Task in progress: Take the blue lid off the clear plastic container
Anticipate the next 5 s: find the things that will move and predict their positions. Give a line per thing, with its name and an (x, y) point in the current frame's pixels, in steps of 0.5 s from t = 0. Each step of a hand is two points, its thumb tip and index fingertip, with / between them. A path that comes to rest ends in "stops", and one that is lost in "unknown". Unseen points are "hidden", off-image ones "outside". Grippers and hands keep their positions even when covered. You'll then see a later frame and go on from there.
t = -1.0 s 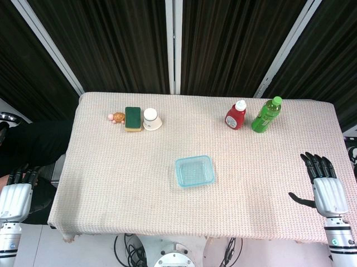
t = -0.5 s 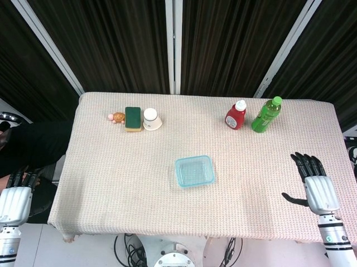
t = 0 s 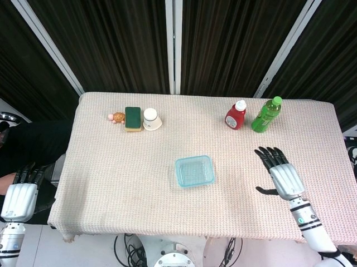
blue plastic lid: (195, 171) (195, 171) (176, 171) (168, 172) (168, 172) (168, 172) (170, 172) (177, 172) (179, 172) stops
clear plastic container: (194, 172) (194, 172) (176, 172) (168, 173) (168, 173) (168, 173) (170, 173) (177, 173) stops
left robot hand: (55, 200)/(45, 166) (56, 198)/(48, 165) (68, 193)/(67, 161) (102, 187)/(113, 156) (140, 186)/(161, 157) (154, 186)/(175, 156) (156, 184)/(175, 155) (163, 184)/(178, 155) (167, 184)/(180, 155) stops
right robot hand: (256, 188)/(254, 150) (221, 174)/(210, 141) (195, 177)/(180, 147) (198, 181)/(185, 149) (225, 181)/(218, 145) (232, 183)/(226, 146) (222, 190)/(213, 155) (201, 194)/(191, 170) (191, 194)/(181, 177) (188, 191)/(179, 176) (187, 189)/(180, 173)

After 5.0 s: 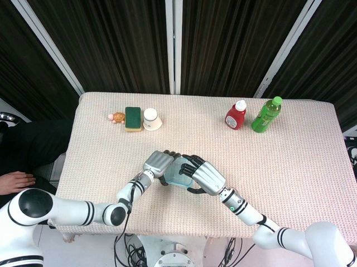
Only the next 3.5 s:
blue plastic lid: (180, 172) (181, 171) (182, 176) (184, 176) (186, 165) (211, 150) (218, 155) (218, 155)
clear plastic container: (180, 173) (180, 173) (181, 177) (181, 179) (178, 181) stops
left robot hand: (168, 185)/(181, 155) (168, 185)/(181, 155) (170, 189)/(182, 159) (169, 187)/(186, 156) (156, 178)/(171, 145) (130, 166)/(136, 130) (99, 169)/(98, 132) (61, 169)/(53, 132)
right robot hand: (187, 189)/(180, 173) (186, 188)/(181, 172) (184, 186)/(181, 175) (184, 184)/(183, 177) (190, 174)/(189, 170) (214, 158)/(213, 153) (225, 174)/(216, 143) (243, 178)/(244, 146)

